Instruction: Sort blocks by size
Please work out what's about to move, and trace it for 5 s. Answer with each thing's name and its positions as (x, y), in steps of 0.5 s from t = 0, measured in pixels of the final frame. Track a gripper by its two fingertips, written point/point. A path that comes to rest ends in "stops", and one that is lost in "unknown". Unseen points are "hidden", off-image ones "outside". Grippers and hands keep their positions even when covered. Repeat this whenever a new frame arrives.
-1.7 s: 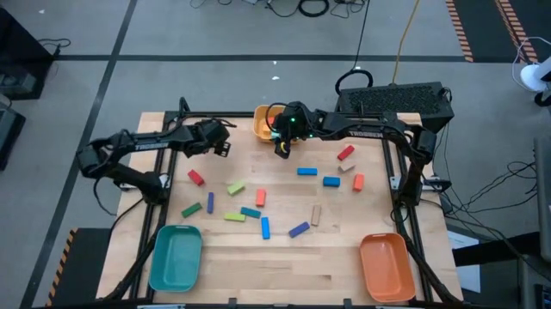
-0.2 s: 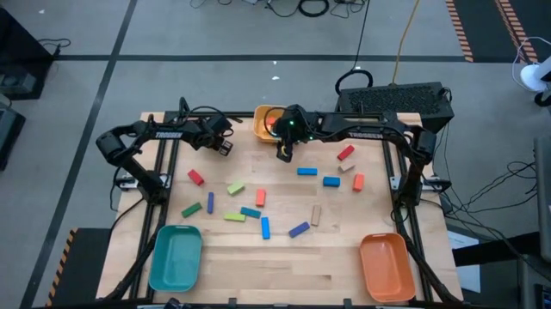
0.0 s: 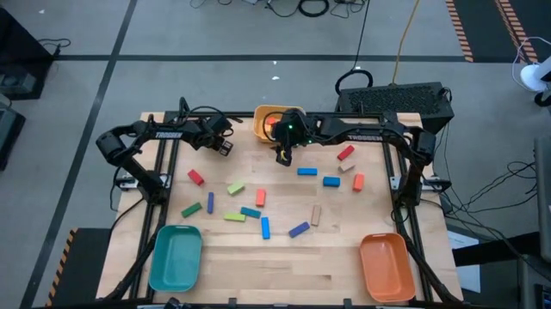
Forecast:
small orange cube: hidden hidden hidden (245, 168) (253, 176) (255, 178) (257, 179) hidden hidden hidden hidden
robot's left gripper: (211, 138)/(217, 142) (212, 142)/(217, 146) (229, 152)/(232, 158) (243, 169)/(244, 176) (252, 176)/(252, 182) (256, 177)/(255, 183) (259, 175)/(257, 184) (257, 159)/(260, 170) (260, 148)/(263, 159) stops
robot's right gripper: (271, 147)/(274, 136) (276, 145)/(280, 134) (279, 155)/(279, 142) (267, 178)/(263, 166) (262, 181)/(256, 169) (259, 185)/(253, 174) (257, 183)/(254, 178) (281, 187)/(278, 181) (321, 201)/(319, 194) (359, 224)/(359, 217) (376, 252)/(377, 244)

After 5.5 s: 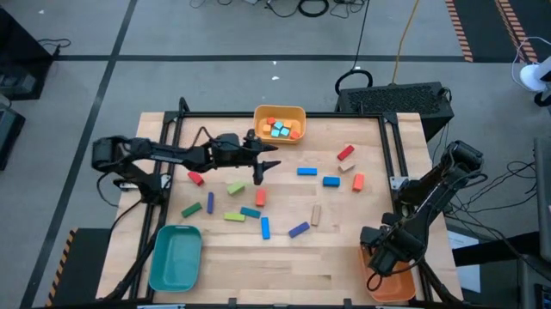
robot's left gripper: (279, 149)/(281, 161) (302, 155)/(303, 168) (316, 160)/(317, 173) (325, 167)/(325, 185) (325, 168)/(327, 186) (327, 167)/(329, 183) (321, 176)/(322, 192) (317, 167)/(318, 183) (311, 163)/(311, 179) (297, 150)/(296, 167) (282, 139)/(283, 157)
robot's right gripper: (381, 252)/(383, 242) (372, 253)/(376, 243) (354, 249)/(358, 238) (347, 251)/(351, 241) (345, 251)/(350, 241) (346, 253)/(350, 243) (346, 220)/(352, 210) (346, 198)/(351, 190) (343, 193)/(348, 182) (335, 186)/(338, 174) (330, 185)/(333, 172)

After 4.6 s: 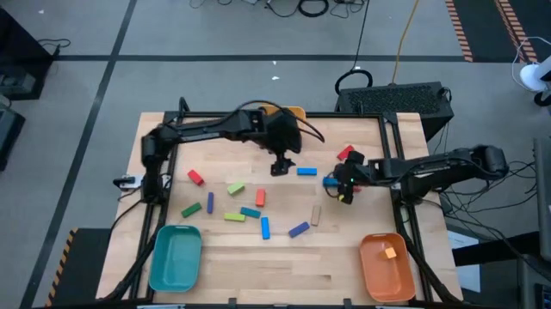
thick blue block: (331, 181) (333, 183) (335, 185) (337, 186) hidden (366, 231) (376, 248) (376, 256) (376, 260) stops
robot's left gripper: (294, 146)/(294, 164) (278, 141)/(280, 159) (271, 157)/(274, 172) (272, 162)/(275, 177) (270, 163)/(274, 178) (273, 159)/(278, 173) (271, 155)/(277, 169) (252, 148)/(258, 163) (241, 141)/(248, 157) (258, 147)/(264, 164) (268, 157)/(272, 172)
robot's right gripper: (334, 184)/(337, 171) (329, 185)/(332, 173) (332, 187)/(334, 180) (340, 194)/(342, 189) (356, 214)/(358, 208) (374, 241)/(376, 235) (383, 264)/(386, 258) (382, 270)/(385, 264) (380, 271)/(385, 261) (380, 259)/(386, 249) (383, 225)/(390, 217)

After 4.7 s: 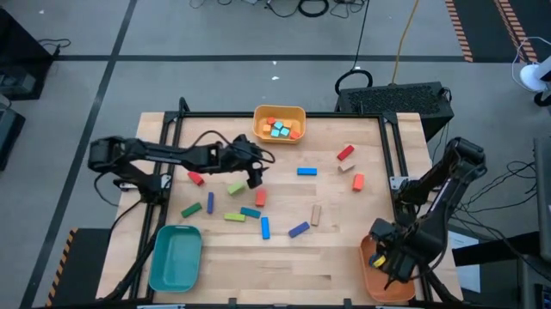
thick red-orange block: (358, 182) hidden hidden hidden hidden (358, 182) hidden hidden (336, 228) (354, 252) (363, 256)
robot's left gripper: (263, 151)/(269, 167) (268, 157)/(273, 173) (267, 158)/(273, 173) (271, 159)/(275, 175) (271, 165)/(274, 181) (269, 167)/(272, 183) (270, 167)/(273, 184) (269, 166)/(273, 182) stops
robot's right gripper: (381, 246)/(387, 237) (376, 212)/(384, 205) (367, 190)/(377, 189) (350, 189)/(360, 189) (353, 183)/(362, 184) (351, 185)/(360, 187) (353, 185)/(359, 186) (331, 193)/(336, 190) (338, 237)/(340, 230) (359, 261)/(360, 254) (374, 272)/(375, 266)

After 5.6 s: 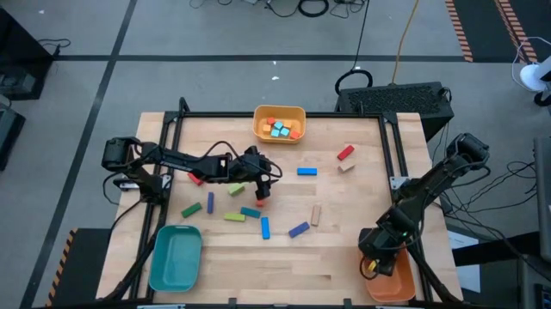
robot's right gripper: (388, 266)/(389, 260) (382, 257)/(386, 250) (372, 264)/(379, 255) (353, 261)/(357, 252) (326, 223)/(325, 211) (336, 184)/(336, 172) (343, 175)/(340, 165) (347, 172)/(344, 162) (346, 172)/(344, 165) (342, 184)/(341, 179) (336, 206)/(337, 200)

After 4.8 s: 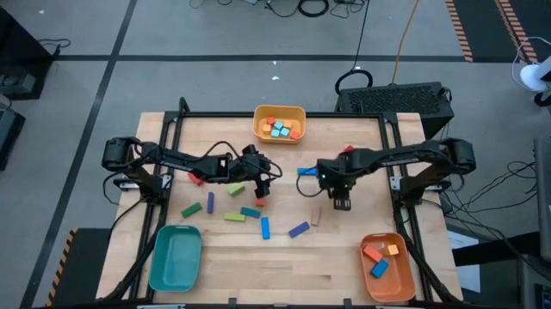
robot's left gripper: (271, 161)/(276, 177) (272, 153)/(278, 168) (276, 148)/(282, 164) (277, 147)/(283, 164) (280, 147)/(286, 163) (278, 149)/(284, 165) (275, 152)/(281, 168) (275, 156)/(281, 172) (261, 156)/(266, 168) (239, 172)/(244, 183) (232, 174)/(240, 191)
robot's right gripper: (336, 197)/(336, 191) (343, 225)/(345, 220) (363, 251)/(366, 245) (379, 272)/(382, 267) (382, 283)/(387, 278) (383, 284)/(391, 278) (368, 265)/(373, 260) (339, 206)/(344, 200) (302, 189)/(305, 183) (294, 187)/(296, 180) (293, 188)/(295, 181)

